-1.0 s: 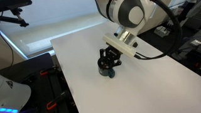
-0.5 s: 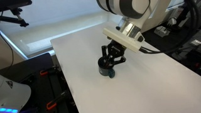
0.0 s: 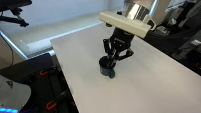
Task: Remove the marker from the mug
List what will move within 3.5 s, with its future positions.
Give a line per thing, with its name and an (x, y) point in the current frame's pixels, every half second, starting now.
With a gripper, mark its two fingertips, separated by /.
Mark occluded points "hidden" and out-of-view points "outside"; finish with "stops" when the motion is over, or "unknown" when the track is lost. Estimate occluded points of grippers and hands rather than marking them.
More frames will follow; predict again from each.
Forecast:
marker with orange cap: (110, 64) (109, 66) (102, 74) (95, 80) (94, 81) (93, 83) (94, 84) (95, 86)
gripper: (111, 65)/(109, 64) (107, 67)/(105, 66) (98, 77)/(96, 76) (89, 85)/(88, 83) (89, 86)/(88, 84) (89, 86)/(88, 84) (89, 87)/(87, 82) (91, 88)/(86, 80)

